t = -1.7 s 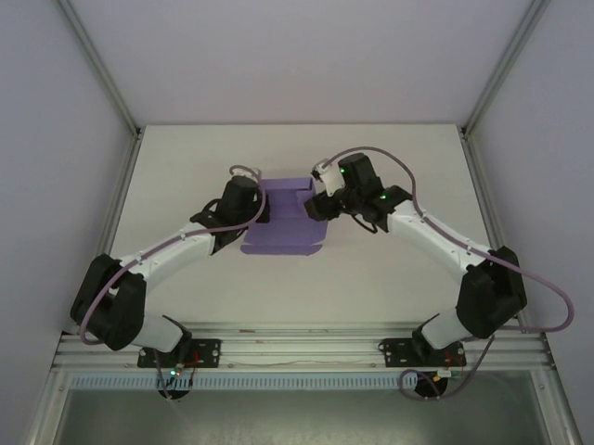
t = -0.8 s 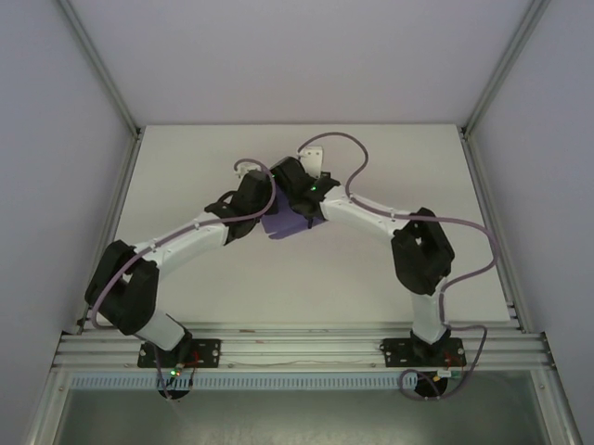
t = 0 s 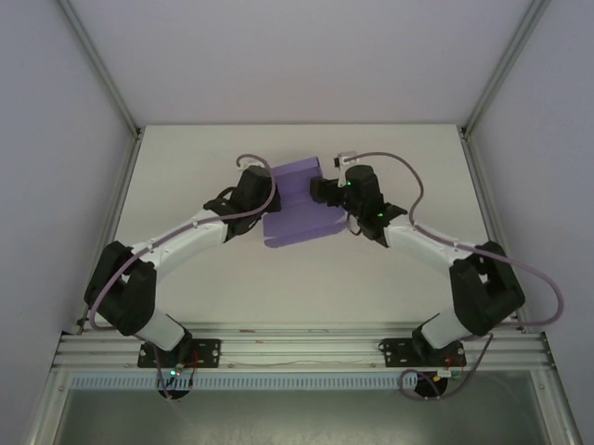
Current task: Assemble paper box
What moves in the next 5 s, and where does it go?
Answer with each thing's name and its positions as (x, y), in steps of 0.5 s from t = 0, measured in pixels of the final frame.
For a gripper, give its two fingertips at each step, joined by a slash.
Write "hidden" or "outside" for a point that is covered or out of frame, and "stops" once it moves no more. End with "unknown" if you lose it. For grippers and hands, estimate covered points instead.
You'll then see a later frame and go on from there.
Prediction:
purple paper box: (300, 203) (296, 218) (293, 228) (291, 234) (291, 236) (291, 235) (291, 235) (293, 231) (295, 220) stops
left gripper: (273, 205)/(278, 204) (274, 212)/(279, 213) (279, 219)/(283, 221) (287, 228)/(290, 229) (293, 229)/(296, 230) (298, 206)/(302, 204) (265, 209)/(267, 203) (230, 225)/(229, 218) (230, 221)/(228, 214) (239, 217)/(237, 211) (260, 214)/(261, 208)
right gripper: (313, 193)/(313, 187) (347, 182)/(350, 177) (361, 192)/(365, 186) (364, 216)/(365, 210) (365, 226)/(365, 220) (352, 229)/(351, 223) (323, 229)/(320, 223) (305, 227)/(303, 224) (312, 230)/(314, 228) (316, 230)/(320, 228) (316, 224)/(316, 220)

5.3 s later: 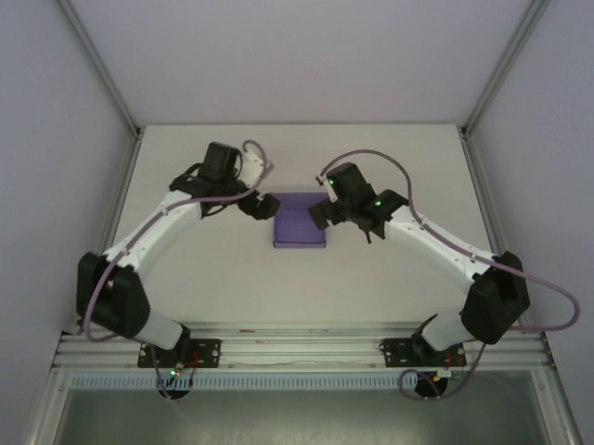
purple paper box: (300, 219) (300, 219) (298, 212) (298, 206) (298, 200) (300, 205) (301, 210) (301, 211) (300, 215) (299, 221) (302, 225)
left gripper: (273, 211)/(276, 207) (267, 210)/(272, 206) (266, 205)/(271, 201) (271, 200)/(275, 197) (277, 195)/(279, 192) (279, 209)/(282, 205) (288, 211)/(289, 206) (287, 195)/(286, 190) (284, 188)/(283, 183) (282, 207)/(281, 202) (283, 212)/(282, 207)
right gripper: (316, 221)/(314, 215) (330, 210)/(326, 206) (334, 208)/(329, 204) (326, 203)/(323, 198) (318, 198)/(316, 193) (319, 209)/(317, 205) (320, 216)/(318, 211) (319, 218)/(317, 214) (320, 224)/(318, 219) (323, 237)/(322, 232) (324, 228)/(324, 222)

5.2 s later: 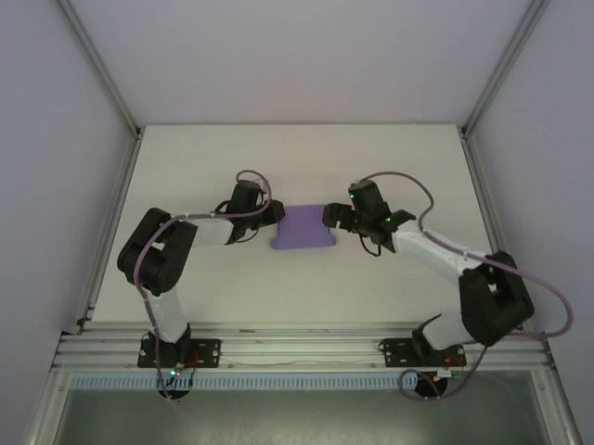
left gripper: (283, 214)/(282, 210) (276, 216)/(274, 211) (274, 216)/(272, 211) (279, 210)/(278, 205) (294, 235)/(277, 212) (294, 237)/(282, 213) (293, 239)/(287, 214) (291, 240)/(286, 216) (282, 251)/(279, 225) stops
right gripper: (325, 218)/(325, 212) (315, 220)/(315, 214) (315, 227)/(306, 211) (320, 228)/(305, 209) (334, 221)/(321, 199) (332, 224)/(322, 201) (330, 227)/(322, 204) (347, 224)/(332, 190) (365, 207)/(362, 195) (351, 215)/(349, 209) (333, 226)/(330, 221)

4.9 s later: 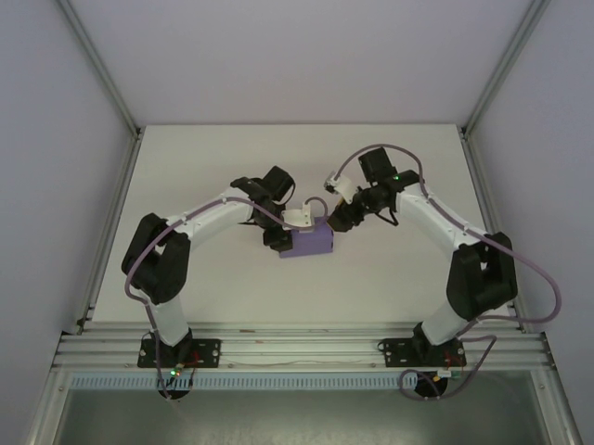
left gripper: (283, 249)/(281, 226) (283, 249)/(281, 226) (283, 248)/(281, 225) (285, 248)/(282, 225) (285, 248)/(282, 225) (286, 249)/(284, 227) (285, 240)/(289, 229) (277, 239)/(281, 233) (270, 239)/(274, 234) stops

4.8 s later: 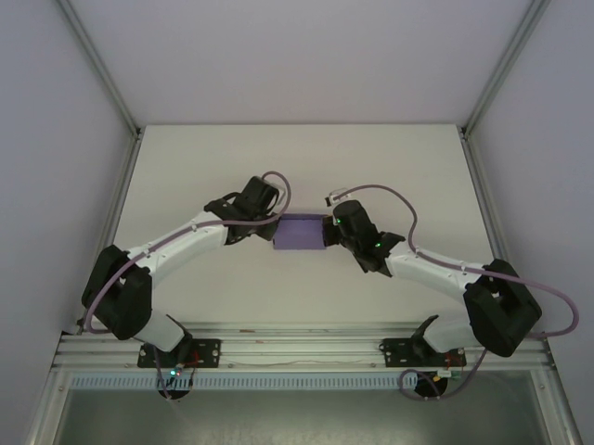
purple paper box: (300, 232) (297, 234) (295, 240) (294, 241) (297, 242) (301, 243) (305, 243) stops
left gripper: (271, 235)/(275, 231) (271, 233)/(274, 228) (268, 230)/(269, 225) (265, 234)/(266, 229) (272, 234)/(273, 229) (280, 247)/(283, 239) (284, 253)/(292, 231) (283, 254)/(292, 231) (280, 259)/(291, 232) (282, 238)/(284, 234) (282, 245)/(283, 240)
right gripper: (326, 228)/(325, 221) (321, 232)/(320, 225) (316, 240)/(316, 233) (315, 242)/(314, 235) (316, 243)/(316, 235) (319, 244)/(319, 237) (317, 235)/(319, 231) (318, 231)/(319, 226) (320, 230)/(320, 224) stops

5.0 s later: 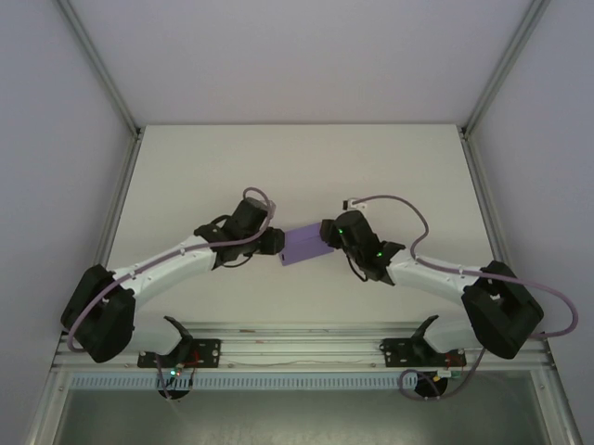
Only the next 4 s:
purple paper box: (306, 244) (308, 241) (310, 239) (311, 236) (312, 229) (314, 222) (315, 225) (316, 228) (316, 231)
left gripper: (282, 245)/(283, 240) (284, 229)/(285, 224) (286, 214)/(286, 208) (282, 203)/(282, 197) (255, 212)/(253, 205) (228, 221)/(225, 213) (202, 222)/(215, 213) (175, 224)/(206, 213) (154, 225)/(199, 212)
right gripper: (322, 234)/(322, 228) (314, 224)/(314, 218) (307, 214)/(306, 208) (302, 209)/(301, 201) (308, 222)/(307, 205) (314, 235)/(314, 210) (341, 231)/(342, 211) (367, 226)/(369, 213) (389, 222)/(392, 214)

